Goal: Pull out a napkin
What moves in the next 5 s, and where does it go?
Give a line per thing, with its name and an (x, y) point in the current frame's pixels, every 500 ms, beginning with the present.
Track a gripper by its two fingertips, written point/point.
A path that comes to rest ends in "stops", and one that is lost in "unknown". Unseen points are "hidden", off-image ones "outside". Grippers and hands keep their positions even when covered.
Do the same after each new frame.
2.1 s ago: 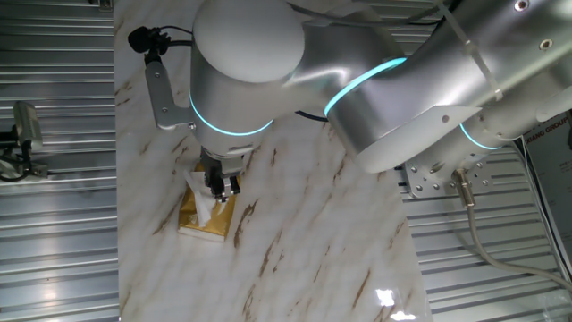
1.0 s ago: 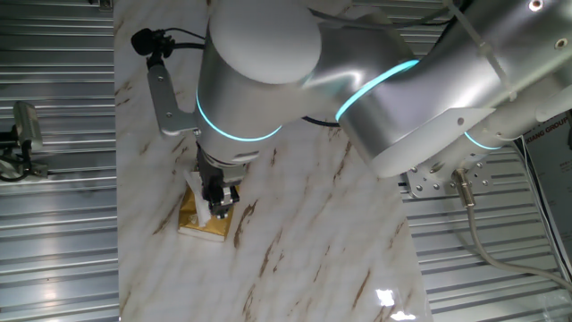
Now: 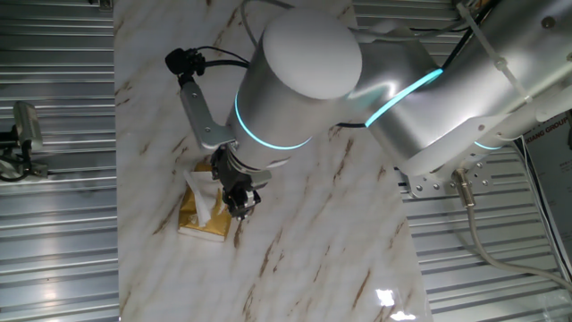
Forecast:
gripper: (228, 207)/(217, 179) (231, 205)/(220, 177) (228, 207)/(217, 178) (224, 209)/(214, 180) (229, 211)/(219, 183) (224, 206)/(214, 178) (211, 199)/(200, 170) (209, 193)/(198, 165) (209, 184)/(195, 156) (217, 169)/(201, 144) (208, 170)/(190, 146)

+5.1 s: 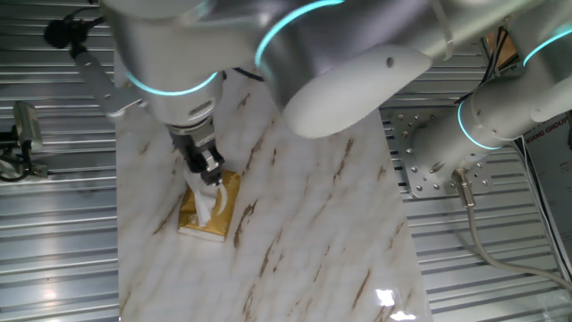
gripper: (206, 175)/(188, 150) (205, 180)/(191, 153) (204, 180)/(190, 153) (206, 180)/(191, 153) (207, 179)/(190, 153) (207, 179)/(191, 153) (205, 180)/(188, 154) (203, 184)/(186, 158) (184, 204)/(168, 176) (193, 207)/(177, 180) (194, 215)/(178, 188)

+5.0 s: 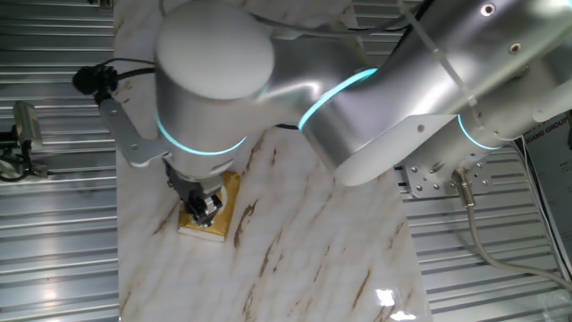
gripper: (194, 215)/(178, 188) (193, 214)/(180, 193) (193, 213)/(183, 194) (198, 211)/(188, 193) (201, 212)/(190, 194) (202, 209)/(196, 199) (200, 208)/(195, 199) (198, 209)/(194, 202) (195, 201)/(195, 201) (199, 209)/(190, 197) (209, 220)/(185, 185)

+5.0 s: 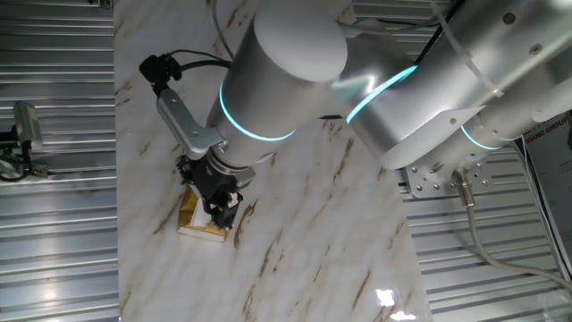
white paper napkin: (203, 198) (203, 198) (203, 198) (203, 198) (203, 199) (203, 199) (201, 200) (197, 200) (189, 197) (171, 195) (168, 197)
gripper: (209, 220)/(185, 185) (209, 219)/(185, 184) (209, 216)/(187, 181) (208, 216)/(188, 184) (201, 209)/(194, 196) (198, 201)/(198, 201) (195, 199)/(195, 199) (185, 189)/(185, 189) (166, 188)/(166, 188) (144, 188)/(144, 188) (142, 188)/(142, 188)

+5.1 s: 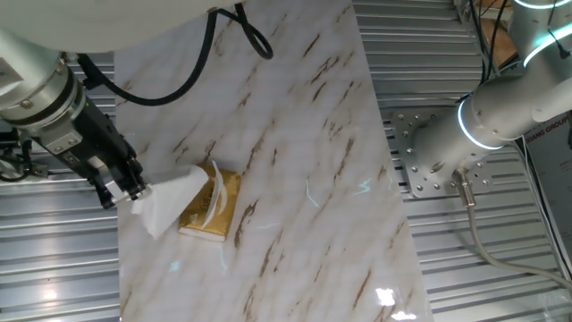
white paper napkin: (167, 198) (160, 196) (153, 193) (153, 192) (154, 191) (154, 190) (155, 189) (156, 189) stops
gripper: (140, 188)/(140, 188) (132, 186)/(132, 186) (126, 179)/(126, 179) (122, 165)/(122, 165) (120, 149)/(120, 149) (123, 133)/(123, 133) (129, 120)/(129, 120) (134, 112)/(134, 112) (138, 107)/(138, 107) (138, 105)/(138, 105) (143, 131)/(143, 131)

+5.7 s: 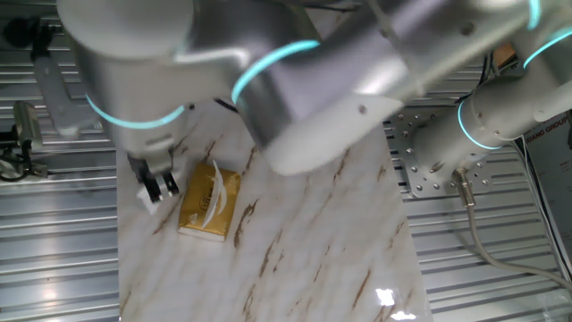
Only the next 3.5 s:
white paper napkin: (160, 185) (164, 202) (164, 206) (164, 206) (164, 207) stops
gripper: (153, 186)/(153, 186) (154, 194)/(154, 194) (155, 194)/(155, 194) (155, 194)/(155, 194) (154, 194)/(154, 194) (155, 194)/(155, 194) (160, 205)/(150, 187) (167, 215)/(144, 174)

